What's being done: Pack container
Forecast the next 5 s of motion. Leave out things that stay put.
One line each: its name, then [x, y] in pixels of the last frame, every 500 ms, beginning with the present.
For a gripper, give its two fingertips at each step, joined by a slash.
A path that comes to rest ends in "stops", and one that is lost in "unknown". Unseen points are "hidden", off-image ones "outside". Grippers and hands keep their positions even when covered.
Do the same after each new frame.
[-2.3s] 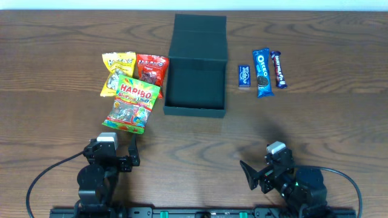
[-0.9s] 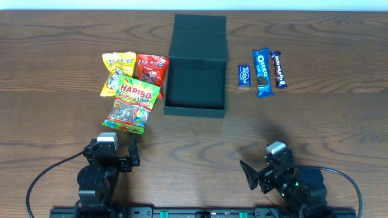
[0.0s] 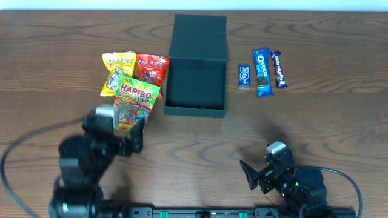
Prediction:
green Haribo candy bag: [132, 104] [132, 104] [132, 104] [130, 105] [129, 100] [170, 91] [199, 92] [202, 92] [202, 93] [202, 94] [201, 97]
left gripper: [96, 119]/[142, 119] [97, 78]/[137, 77] [109, 89]/[145, 88] [122, 96]/[139, 96] [122, 90]/[135, 91] [163, 85]/[170, 94] [197, 87]/[199, 98] [203, 87]/[205, 98] [201, 87]/[207, 97] [198, 85]/[212, 98] [199, 90]/[213, 102]

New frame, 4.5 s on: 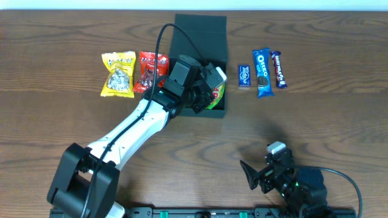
green Haribo candy bag: [202, 94] [201, 97] [200, 102] [200, 104] [200, 104] [201, 103] [203, 103] [208, 103] stops
dark green box with hinged lid: [196, 67] [196, 68] [199, 73] [199, 75] [199, 75] [200, 75] [202, 75] [205, 76] stops
left gripper: [198, 85]/[212, 98] [199, 90]/[213, 102] [199, 93]/[214, 103] [188, 78]/[205, 85] [142, 71]/[157, 73] [138, 89]/[144, 92] [162, 105]/[162, 111] [168, 108]/[168, 113] [169, 110]/[169, 115] [170, 112]/[170, 115] [171, 113]/[171, 115]
right gripper: [241, 161]/[269, 147] [241, 161]/[269, 147] [241, 161]/[269, 147] [241, 161]/[269, 147] [241, 161]/[269, 147] [241, 161]/[269, 147] [241, 161]/[269, 147] [241, 158]/[268, 149] [245, 143]/[263, 139] [248, 117]/[271, 117] [255, 79]/[284, 75]

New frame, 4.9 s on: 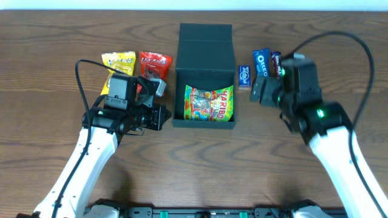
blue Oreo pack: [263, 73] [263, 73] [263, 73] [262, 73] [262, 73] [264, 65] [247, 52] [220, 53] [212, 67] [204, 81] [204, 81]
left gripper: [171, 113]/[171, 115] [171, 113]/[171, 115] [171, 113]/[171, 115] [171, 113]/[171, 115] [171, 113]/[171, 115] [171, 113]/[171, 115] [167, 110]/[168, 113] [158, 103]/[165, 109] [150, 97]/[166, 109] [141, 90]/[166, 108] [139, 90]/[166, 109]
right gripper: [255, 80]/[285, 76] [256, 75]/[281, 73] [256, 73]/[278, 72] [256, 74]/[275, 73] [256, 75]/[270, 74] [258, 68]/[271, 67] [246, 61]/[256, 56] [226, 68]/[233, 57] [220, 77]/[224, 66] [214, 87]/[215, 75] [213, 83]/[217, 72]

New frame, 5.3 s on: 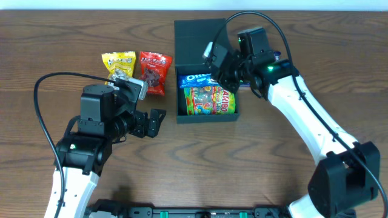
green Haribo candy bag: [210, 100] [210, 100] [205, 100] [199, 100] [195, 101] [195, 101] [196, 101] [200, 101] stops
dark green box with hinged lid: [205, 71] [205, 71] [202, 71] [198, 71] [195, 71] [195, 71] [196, 71] [198, 71] stops
blue Oreo pack: [205, 80] [205, 80] [202, 80] [197, 80] [194, 80] [194, 80] [194, 80] [197, 80] stops
left gripper: [138, 90]/[166, 111] [138, 90]/[166, 111] [137, 89]/[164, 109] [135, 87]/[163, 106] [127, 86]/[155, 99] [134, 91]/[146, 94] [157, 99]/[159, 103] [162, 102]/[163, 106] [166, 103]/[166, 108] [160, 96]/[164, 100] [142, 76]/[159, 79]
right gripper: [213, 79]/[219, 68] [240, 83]/[245, 76] [240, 89]/[243, 84] [230, 98]/[232, 92] [225, 102]/[226, 97] [228, 101]/[230, 96] [236, 97]/[237, 93] [242, 94]/[244, 91] stops

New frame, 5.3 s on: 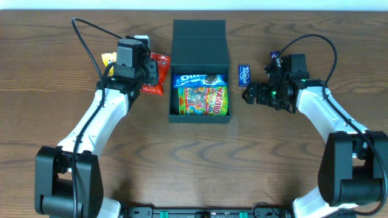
red candy bag: [152, 73] [153, 73] [155, 72] [153, 53] [174, 64] [190, 77] [190, 91] [190, 95] stops
left gripper: [131, 63]/[156, 65] [138, 69]/[163, 71] [147, 74]/[158, 75] [147, 59]/[157, 60] [166, 68]/[176, 71] [185, 81]/[194, 85] [190, 90]/[200, 95] [190, 91]/[201, 96] [169, 77]/[190, 82] [112, 59]/[137, 61] [111, 62]/[129, 62]
right gripper: [242, 96]/[244, 93] [242, 97]/[244, 94] [242, 97]/[244, 94] [242, 97]/[244, 94] [252, 95]/[253, 92] stops

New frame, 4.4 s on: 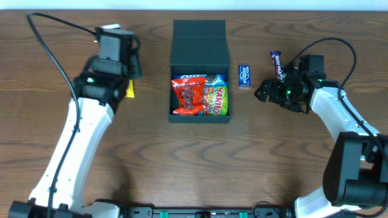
yellow candy bag: [118, 74] [119, 74] [126, 62] [133, 49] [160, 59] [200, 85] [216, 95] stops
left gripper: [113, 58]/[139, 60] [109, 64]/[127, 64] [118, 56]/[134, 57] [128, 48]/[140, 49] [156, 59]/[167, 62] [198, 83]/[208, 86] [215, 91]/[225, 96] [214, 88]/[225, 93] [213, 84]/[224, 89] [217, 92]/[226, 97] [211, 81]/[221, 86]

